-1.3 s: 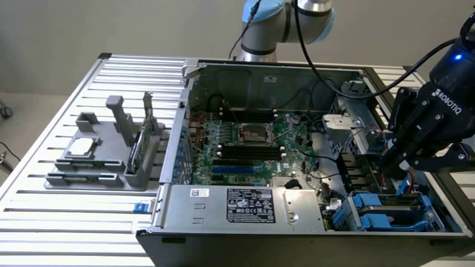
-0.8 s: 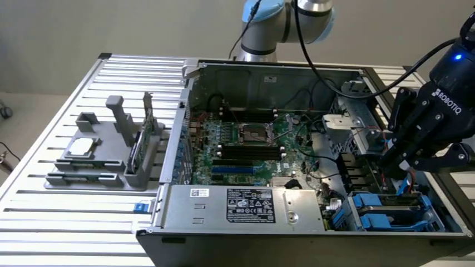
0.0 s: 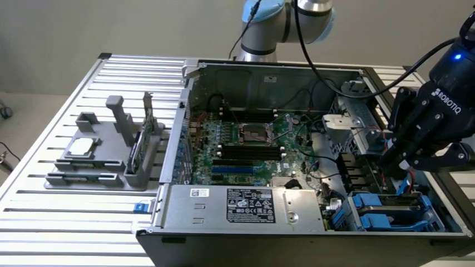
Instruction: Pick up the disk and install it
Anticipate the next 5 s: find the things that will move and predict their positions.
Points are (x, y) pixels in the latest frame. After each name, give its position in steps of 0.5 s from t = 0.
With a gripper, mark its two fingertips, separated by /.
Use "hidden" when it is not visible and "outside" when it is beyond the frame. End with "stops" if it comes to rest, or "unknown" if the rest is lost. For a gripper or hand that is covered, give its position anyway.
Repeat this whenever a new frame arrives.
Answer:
gripper: (388, 178)/(383, 170) (389, 175)/(384, 166) (393, 174)/(388, 166) (396, 175)/(391, 167) (396, 177)/(392, 168) (396, 178)/(391, 170) (395, 179)/(391, 171) (395, 180)/(390, 173) (393, 179)/(391, 175) (393, 183)/(391, 179) (394, 188)/(392, 184)

